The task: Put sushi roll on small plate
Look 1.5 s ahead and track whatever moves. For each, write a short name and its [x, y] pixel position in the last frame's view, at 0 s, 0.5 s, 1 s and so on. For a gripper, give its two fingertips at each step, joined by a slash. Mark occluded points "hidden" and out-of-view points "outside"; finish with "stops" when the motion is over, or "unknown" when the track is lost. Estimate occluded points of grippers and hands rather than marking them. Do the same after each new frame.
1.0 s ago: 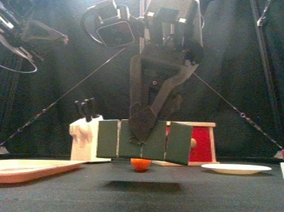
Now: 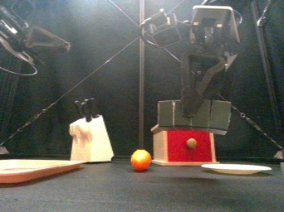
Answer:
green sushi roll: [194, 116] [222, 126] [231, 138] [235, 143]
robot's left gripper: [67, 43]/[67, 43] [66, 45]/[66, 45] [65, 48]/[65, 48] [65, 48]/[65, 48]
robot's right gripper: [176, 102]/[183, 112] [211, 111]/[219, 119] [219, 127]/[229, 131] [224, 132]/[233, 137]

